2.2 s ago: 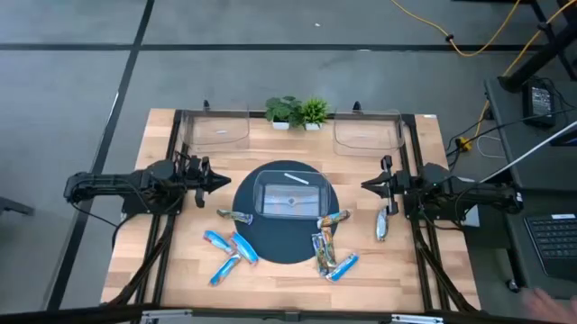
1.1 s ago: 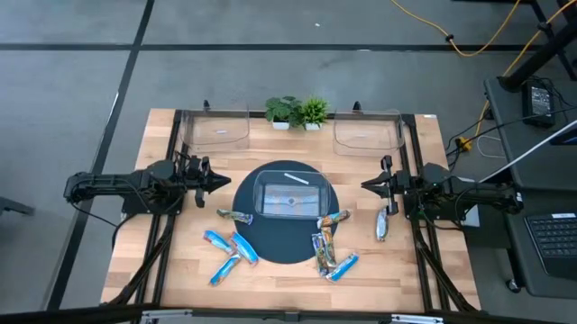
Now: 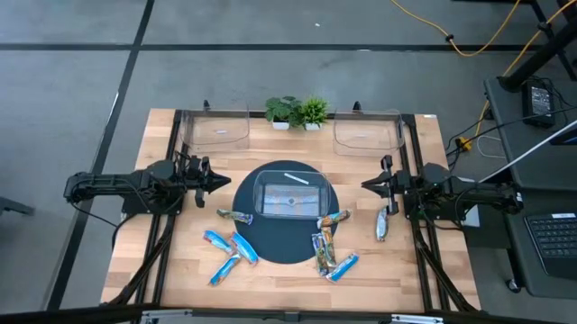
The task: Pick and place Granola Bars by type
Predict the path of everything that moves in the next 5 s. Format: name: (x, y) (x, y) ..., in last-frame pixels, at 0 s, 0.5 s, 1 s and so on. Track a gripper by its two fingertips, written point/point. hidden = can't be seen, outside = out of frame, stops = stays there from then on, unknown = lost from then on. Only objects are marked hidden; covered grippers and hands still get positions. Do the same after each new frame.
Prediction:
robot's left gripper: (232, 181)/(232, 181) (232, 179)/(232, 180) (230, 167)/(230, 168) (222, 160)/(222, 160) (226, 159)/(226, 159) (223, 175)/(223, 175) (223, 180)/(223, 183) (225, 181)/(227, 192) (226, 204)/(228, 216) (225, 208)/(227, 219) (227, 214)/(228, 218)
robot's right gripper: (362, 186)/(362, 184) (366, 176)/(366, 174) (368, 171)/(368, 169) (373, 167)/(373, 165) (372, 160)/(372, 158) (366, 154)/(366, 152) (363, 157)/(363, 155) (363, 158)/(363, 156) stops

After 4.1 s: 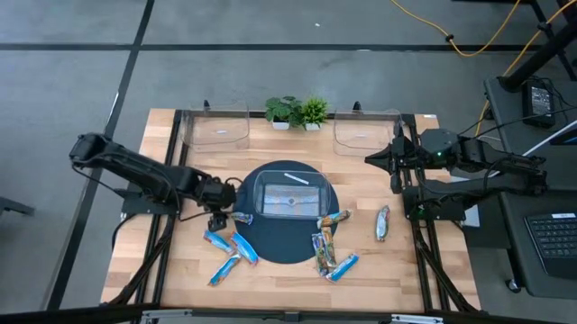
green and purple granola bar: (234, 216) (235, 216) (235, 216) (237, 203) (239, 181) (244, 145) (220, 103) (221, 108) (222, 112) (222, 121) (223, 128)
robot's left gripper: (226, 207)/(228, 219) (226, 209)/(227, 219) (227, 216)/(227, 219) (229, 202)/(230, 204) (232, 186)/(233, 188) (237, 153)/(238, 154) (212, 116)/(213, 117) (211, 106)/(212, 107) (212, 117)/(213, 118) (214, 129)/(215, 131) (215, 133)/(216, 134)

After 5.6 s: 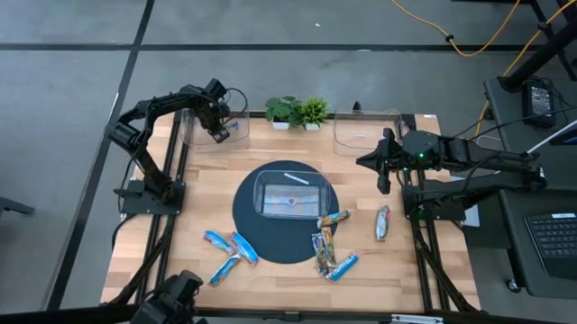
robot's left gripper: (217, 133)/(218, 134) (218, 131)/(220, 133) (218, 130)/(220, 133) (215, 123)/(218, 126) (218, 118)/(220, 121) (228, 134)/(229, 138) (231, 143)/(232, 147) (235, 137)/(236, 141) stops
robot's right gripper: (357, 163)/(357, 161) (357, 163)/(357, 161) (357, 163)/(357, 161) (357, 163)/(357, 161) (357, 163)/(357, 161) (357, 176)/(357, 174) (363, 193)/(362, 186) (375, 200)/(381, 193) (381, 214)/(390, 210) (379, 219)/(388, 217) (381, 220)/(391, 217)

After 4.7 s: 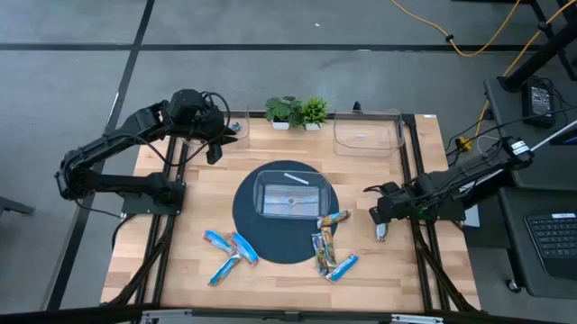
blue and silver granola bar: (382, 223) (382, 223) (377, 218) (371, 212) (367, 203) (367, 181) (369, 158) (373, 134) (372, 121) (366, 122) (359, 127)
robot's right gripper: (379, 220)/(389, 217) (379, 221)/(389, 218) (378, 222)/(386, 220) (372, 222)/(373, 221) (369, 201)/(370, 200) (364, 185)/(365, 184) (369, 154)/(369, 154) (374, 132)/(374, 131) (374, 117)/(375, 116) (368, 122)/(368, 121) (359, 127)/(360, 126)

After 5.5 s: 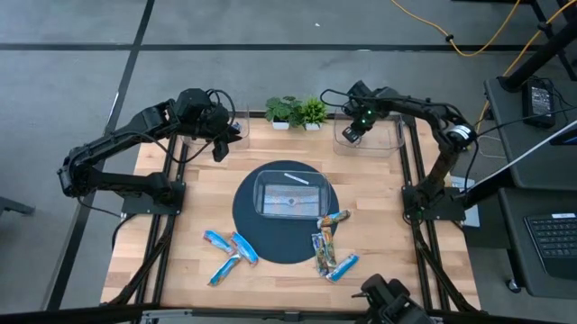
robot's left gripper: (240, 134)/(241, 138) (240, 134)/(241, 138) (240, 134)/(241, 138) (233, 173)/(233, 177) (223, 202)/(222, 207) (213, 221)/(213, 225) (210, 227)/(210, 234) (216, 229)/(214, 244) (217, 228)/(215, 243) (216, 229)/(216, 237) (218, 237)/(218, 239)
robot's right gripper: (356, 134)/(356, 133) (354, 134)/(356, 132) (356, 123)/(358, 121) (350, 131)/(351, 127) (351, 163)/(349, 158) stops

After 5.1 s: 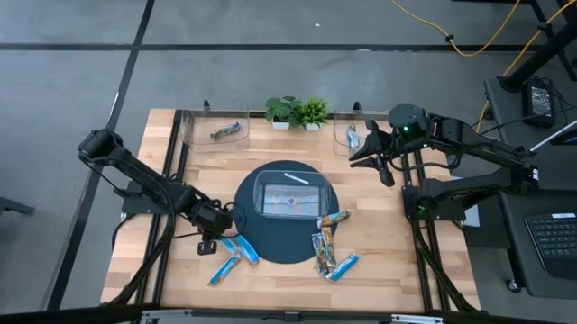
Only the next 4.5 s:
blue granola bar: (225, 242) (256, 211) (271, 167) (275, 148) (278, 139) (283, 136) (289, 135) (292, 135) (293, 132) (314, 119)
robot's left gripper: (221, 236)/(221, 238) (250, 207)/(251, 208) (265, 164)/(266, 166) (270, 142)/(271, 144) (272, 130)/(273, 132) (278, 132)/(279, 134) (286, 134)/(286, 136) (286, 134)/(287, 137) (276, 125)/(279, 134) (275, 128)/(278, 138)
robot's right gripper: (351, 166)/(350, 161) (351, 166)/(350, 161) (332, 158)/(331, 151) (308, 149)/(306, 125) (297, 157)/(293, 133) (295, 149)/(294, 124) (295, 146)/(294, 126) (295, 138)/(294, 133) (295, 136)/(295, 133) (316, 121)/(316, 117)

